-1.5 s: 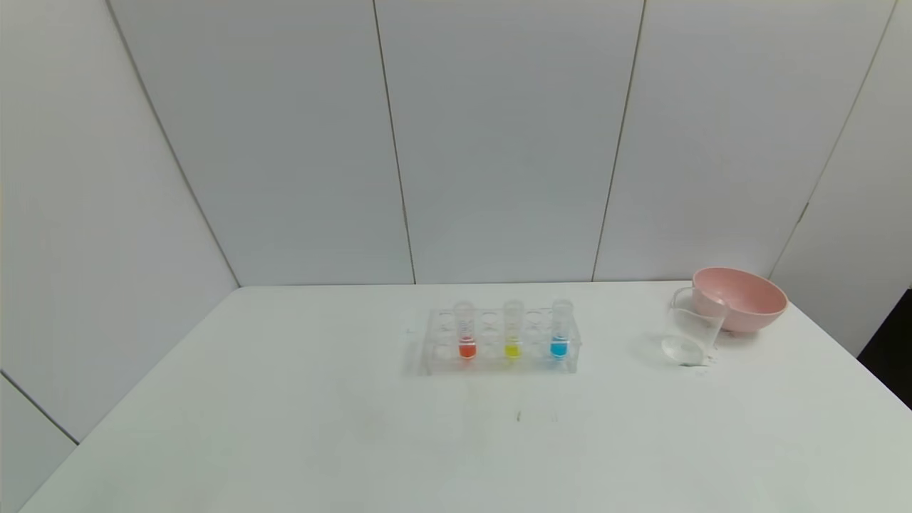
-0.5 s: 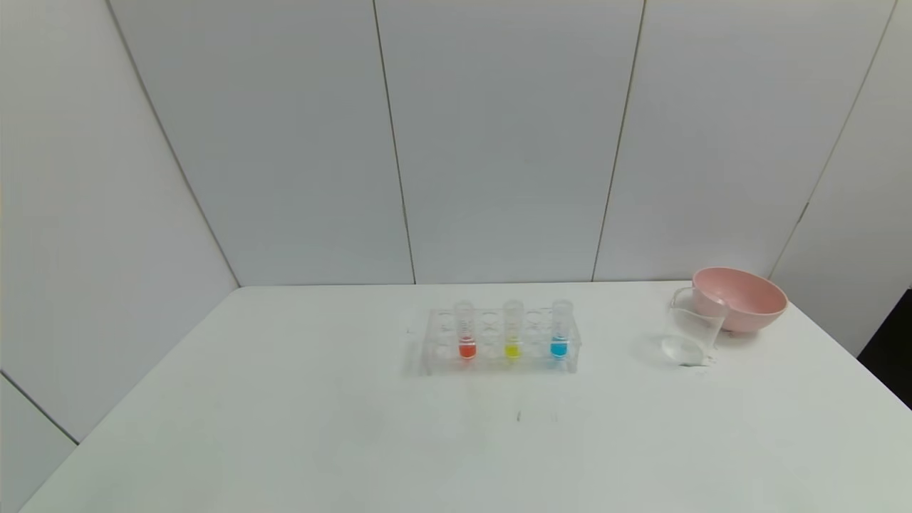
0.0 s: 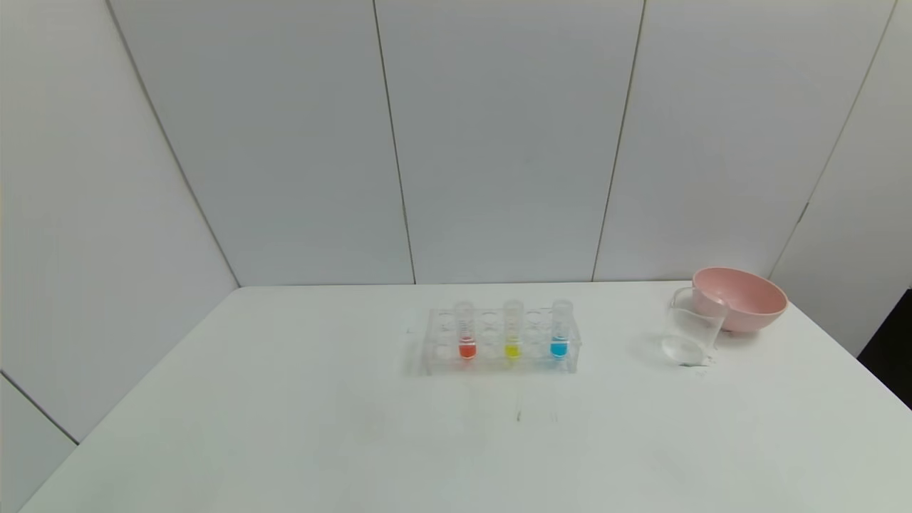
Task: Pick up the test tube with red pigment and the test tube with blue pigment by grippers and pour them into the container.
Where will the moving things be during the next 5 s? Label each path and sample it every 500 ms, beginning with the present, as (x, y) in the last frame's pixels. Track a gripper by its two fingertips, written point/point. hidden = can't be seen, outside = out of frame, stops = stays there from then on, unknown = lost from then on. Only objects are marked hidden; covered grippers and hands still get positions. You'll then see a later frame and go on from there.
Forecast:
robot's right gripper: outside outside (797, 379)/(880, 368) (627, 387)/(713, 370) (525, 390)/(610, 369) (437, 377)/(521, 360) (425, 353)/(494, 340) (422, 333)/(485, 322) (424, 318)/(485, 309) (427, 317)/(487, 308) (443, 317)/(474, 311)

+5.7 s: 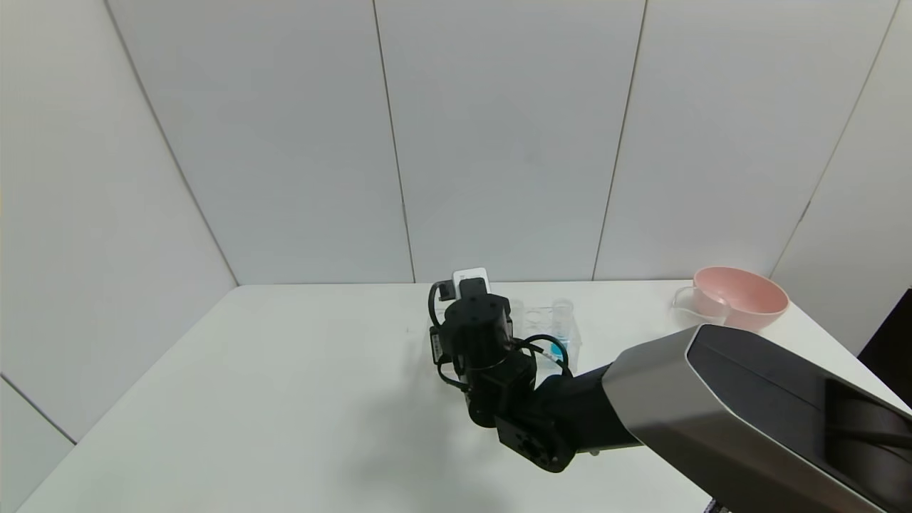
test tube with red pigment: hidden hidden hidden hidden hidden (582, 285) (662, 269) (742, 254) (778, 269) (790, 269) (784, 263)
robot's right gripper: (451, 313)/(467, 310) (448, 290)/(466, 287) (449, 268)/(466, 265) (451, 268)/(469, 265) (480, 270)/(498, 265) (584, 260)/(599, 255) (699, 238)/(711, 230) (737, 237)/(747, 226) (754, 272)/(759, 257) (768, 272)/(769, 255) (760, 265)/(760, 249)

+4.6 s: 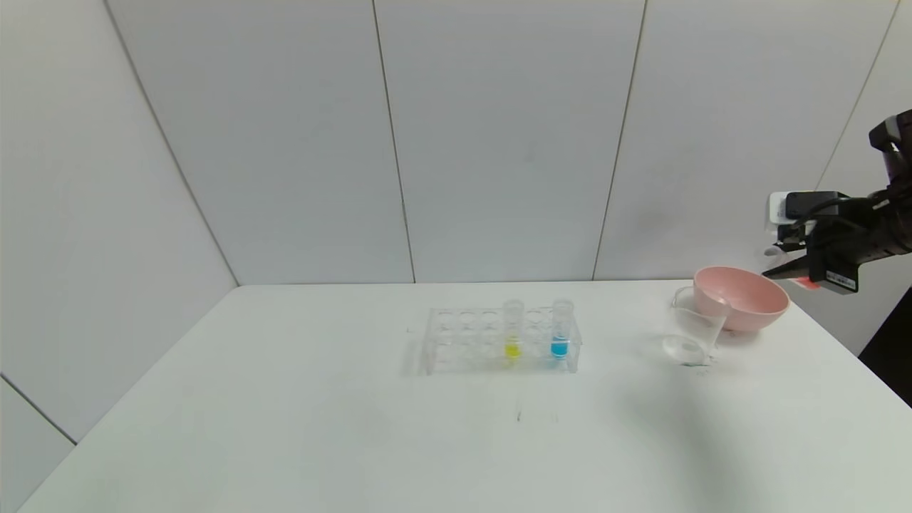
test tube with red pigment: (792, 268) (782, 262) (771, 266) (767, 274) (763, 281) (759, 285) (759, 286) (761, 284) (764, 282) (753, 274) (741, 264)
robot's right gripper: (769, 272)/(770, 255) (757, 266)/(756, 250) (752, 273)/(751, 257) (752, 285)/(749, 269) (751, 295)/(747, 279) (752, 297)/(748, 281) (749, 298)/(746, 283) (747, 294)/(744, 278) (744, 291)/(740, 275) (743, 292)/(739, 276) (725, 275)/(723, 259)

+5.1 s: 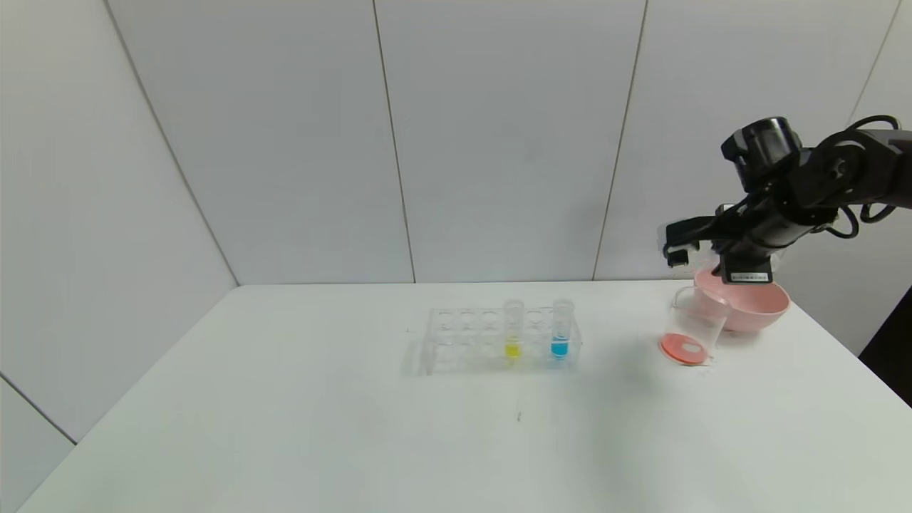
test tube with red pigment: (740, 262) (731, 235) (722, 208) (768, 214) (790, 228) (775, 250) (759, 263) (748, 276) (739, 291) (735, 296) (732, 298)
robot's right gripper: (719, 269)/(718, 253) (681, 229)/(688, 216) (705, 189)/(714, 183) (773, 177)/(785, 177) (794, 207)/(809, 208) (771, 238)/(785, 239) (757, 246)/(770, 246) (749, 247)/(770, 247) (744, 246)/(782, 247) (747, 266)/(792, 266) (736, 298)/(789, 299)

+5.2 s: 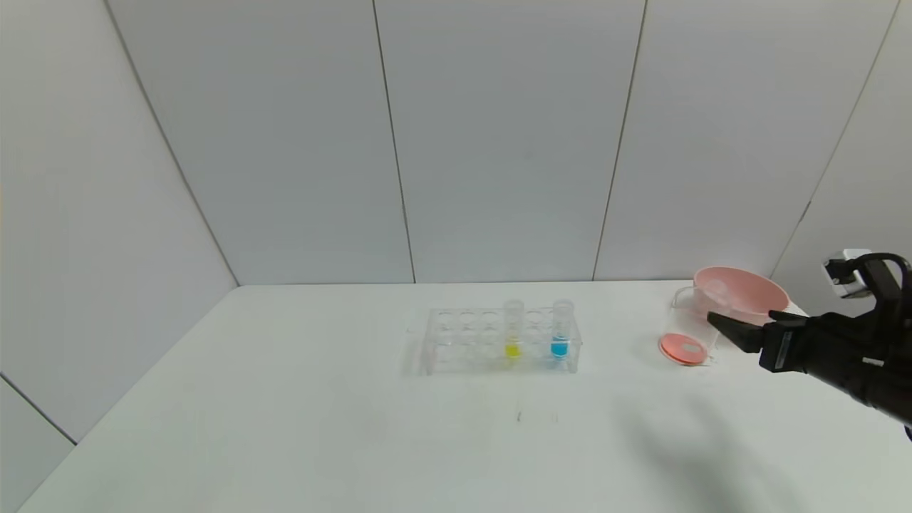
robot's right gripper: (715, 318)/(775, 316) (636, 340)/(710, 333) (557, 339)/(635, 329) (541, 314)/(610, 311) (534, 311)/(594, 306) (533, 312)/(592, 307) (535, 314)/(594, 309) (553, 316)/(579, 314) (558, 314)/(574, 313) (560, 296)/(577, 295) (565, 278)/(582, 277)

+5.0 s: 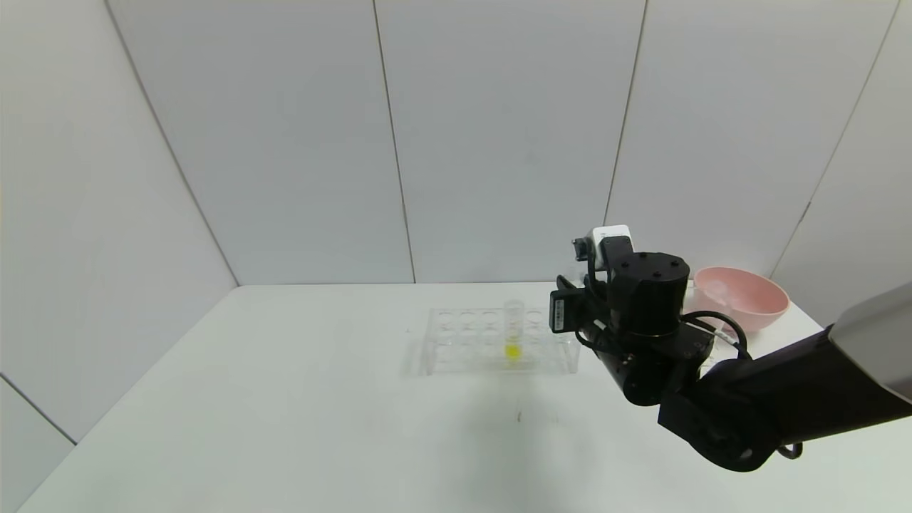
test tube with blue pigment: hidden (573, 294) (637, 294) (755, 296) (807, 291) (794, 279) (781, 271) (768, 267) (760, 272) (756, 279) (750, 282)
robot's right gripper: (565, 278)/(582, 277) (566, 277)/(583, 275) (628, 275)/(643, 270) (770, 291)/(779, 282) (824, 270)/(833, 261) (791, 262)/(798, 252) (772, 259)/(778, 249) (758, 262)/(762, 250) (747, 272)/(750, 259) (747, 281)/(748, 266) (736, 285)/(736, 270)

